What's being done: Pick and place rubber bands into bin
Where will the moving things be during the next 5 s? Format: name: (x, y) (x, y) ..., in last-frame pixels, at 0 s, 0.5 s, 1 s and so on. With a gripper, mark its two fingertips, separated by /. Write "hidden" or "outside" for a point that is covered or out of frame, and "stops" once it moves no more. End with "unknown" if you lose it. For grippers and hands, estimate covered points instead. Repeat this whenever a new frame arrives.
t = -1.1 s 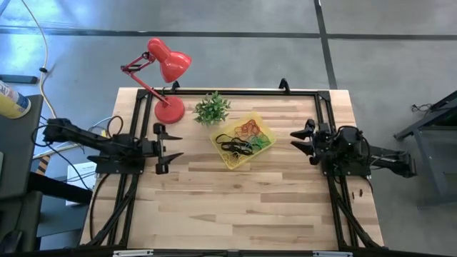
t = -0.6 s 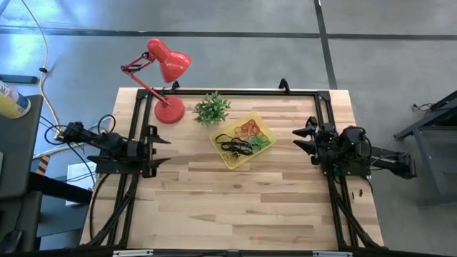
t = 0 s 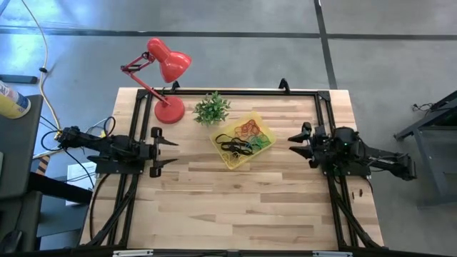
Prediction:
robot's left gripper: (179, 147)/(179, 160) (179, 146)/(179, 159) (179, 146)/(179, 160) (179, 146)/(179, 159) (179, 146)/(179, 159) (179, 146)/(179, 159) (179, 147)/(179, 160) (179, 136)/(181, 149) (179, 134)/(181, 146) (179, 139)/(181, 151) (179, 139)/(181, 151)

